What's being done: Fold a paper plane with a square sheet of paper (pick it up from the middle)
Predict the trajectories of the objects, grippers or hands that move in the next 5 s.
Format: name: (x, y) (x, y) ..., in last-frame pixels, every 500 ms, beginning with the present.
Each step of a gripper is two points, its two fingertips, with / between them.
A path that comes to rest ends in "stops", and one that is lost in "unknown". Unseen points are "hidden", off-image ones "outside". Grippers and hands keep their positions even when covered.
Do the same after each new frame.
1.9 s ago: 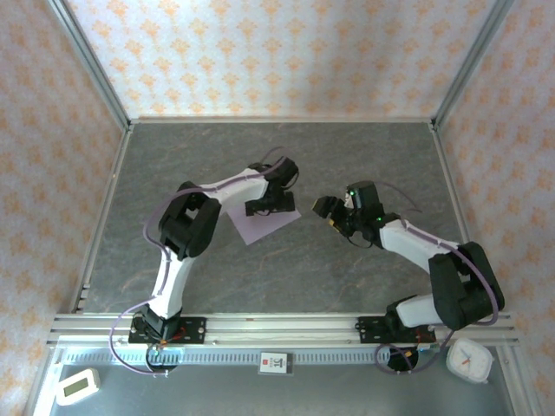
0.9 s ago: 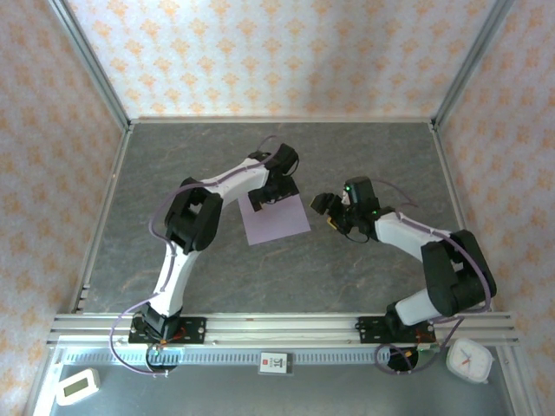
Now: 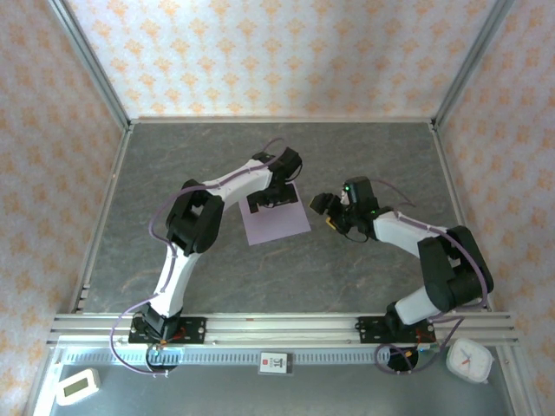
purple square paper sheet: (272, 211) (271, 214) (270, 215) (284, 213) (298, 214) (292, 226) (285, 228) (281, 228) (278, 227) stops
robot's left gripper: (258, 209)/(285, 202) (255, 214)/(283, 207) (258, 213)/(275, 210) (279, 194)/(284, 192) (294, 212)/(299, 210) (286, 222)/(293, 220) (271, 225)/(284, 222) (264, 223)/(279, 219) (256, 225)/(272, 221) stops
robot's right gripper: (312, 207)/(327, 220) (314, 206)/(328, 219) (314, 204)/(329, 217) (315, 205)/(329, 218) (325, 200)/(339, 214) (322, 202)/(335, 216) (313, 210)/(327, 222) (308, 213)/(320, 225) (298, 211)/(307, 219) (297, 213)/(301, 217) (294, 214)/(297, 216)

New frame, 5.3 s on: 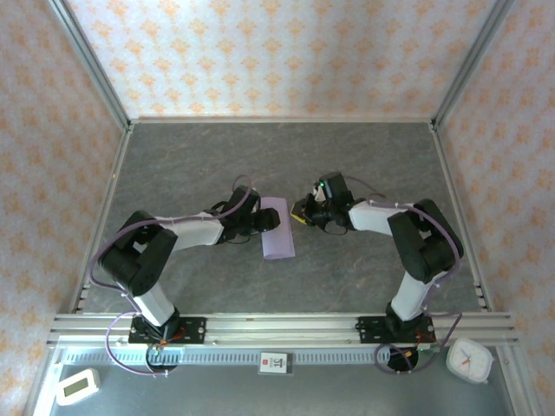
robot's left gripper: (261, 224)/(276, 220) (260, 224)/(276, 218) (264, 225)/(281, 220) (264, 225)/(281, 220) (264, 225)/(281, 219) (265, 225)/(282, 219) (265, 225)/(282, 218) (265, 225)/(282, 218) (265, 225)/(282, 218) (265, 225)/(282, 217) (264, 211)/(283, 204)
robot's right gripper: (292, 213)/(294, 215) (292, 215)/(294, 216) (292, 215)/(293, 216) (290, 216)/(291, 218) (288, 222)/(290, 223) (290, 227)/(291, 228) (293, 223)/(298, 228) (287, 224)/(292, 229) (285, 226)/(290, 231) (286, 233)/(286, 234) (289, 230)/(290, 231)

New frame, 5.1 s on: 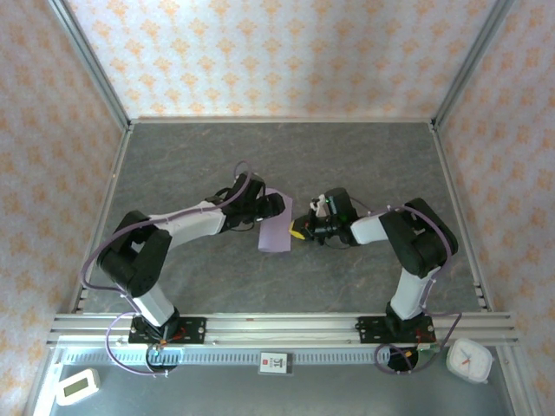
robot's left gripper: (261, 212)/(280, 205) (254, 224)/(273, 218) (252, 221)/(271, 215) (253, 221)/(270, 216) (251, 226)/(268, 220) (257, 227)/(273, 220) (261, 222)/(277, 213) (262, 226)/(279, 216) (262, 225)/(280, 216) stops
robot's right gripper: (290, 230)/(290, 231) (287, 226)/(288, 227) (283, 224)/(283, 225) (283, 224)/(288, 228) (290, 212)/(294, 215) (289, 211)/(292, 214) (290, 212)/(292, 214) (291, 212)/(293, 214) (291, 215)/(293, 217) (297, 214)/(298, 215) (296, 220)/(297, 221)

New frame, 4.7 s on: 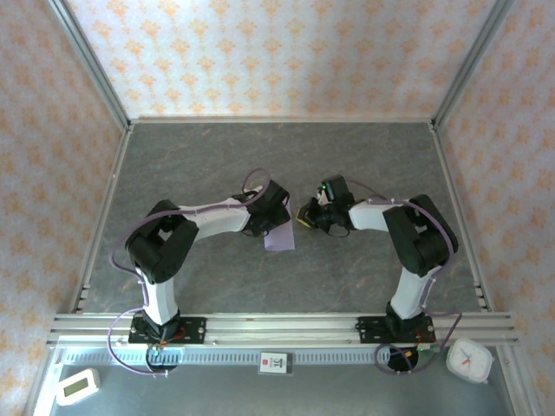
purple square paper sheet: (278, 222) (278, 222) (279, 222) (280, 221) (281, 220) (284, 219) (286, 218) (291, 218) (301, 222) (311, 225) (311, 223)
robot's left gripper: (264, 226)/(282, 216) (265, 226)/(283, 217) (265, 226)/(284, 218) (265, 226)/(284, 218) (269, 224)/(291, 216) (259, 213)/(282, 203) (253, 221)/(272, 213) (277, 213)/(295, 203) (285, 214)/(302, 204) (296, 208)/(313, 199) (312, 215)/(328, 207)
robot's right gripper: (298, 218)/(299, 219) (296, 222)/(296, 223) (293, 224)/(293, 224) (291, 230)/(291, 231) (291, 230)/(291, 231) (291, 230)/(292, 231) (291, 230)/(291, 231) (297, 217)/(297, 218) (317, 218)/(321, 223) (323, 222)/(325, 225) (322, 223)/(324, 224)

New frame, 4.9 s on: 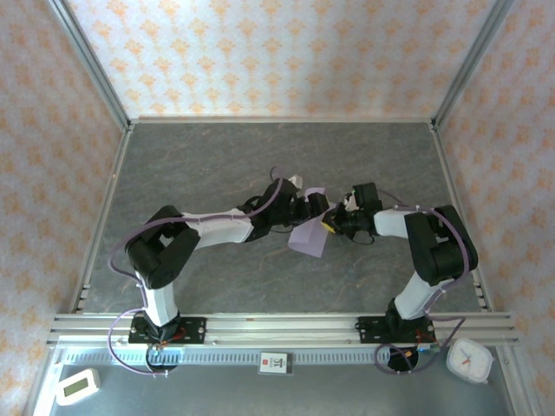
robot's left gripper: (312, 212)/(327, 204) (311, 217)/(328, 209) (312, 216)/(327, 208) (311, 217)/(326, 210) (311, 217)/(327, 210) (297, 201)/(314, 193) (280, 209)/(300, 205) (286, 220)/(305, 219) (282, 221)/(301, 221) (287, 224)/(305, 225) (289, 227)/(308, 229)
robot's right gripper: (322, 222)/(324, 224) (322, 223)/(324, 225) (317, 210)/(320, 214) (310, 203)/(314, 210) (308, 202)/(309, 202) (312, 209)/(312, 209) (319, 212)/(320, 212) (322, 210)/(322, 210) (325, 209)/(326, 209) stops

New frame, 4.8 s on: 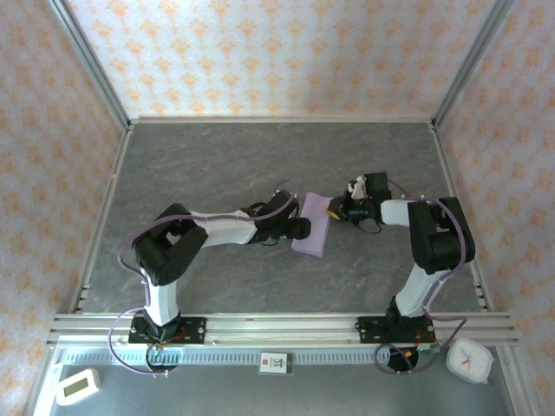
robot's left gripper: (288, 227)/(306, 228) (291, 227)/(309, 229) (291, 228)/(309, 230) (292, 228)/(309, 231) (291, 228)/(309, 231) (292, 228)/(309, 231) (298, 204)/(313, 205) (315, 207)/(315, 207) (307, 224)/(307, 224) (303, 225)/(303, 225) (313, 209)/(313, 209)
robot's right gripper: (326, 209)/(327, 210) (330, 202)/(335, 207) (335, 201)/(338, 204) (327, 209)/(328, 210) (323, 216)/(324, 217) (324, 222)/(324, 222) stops

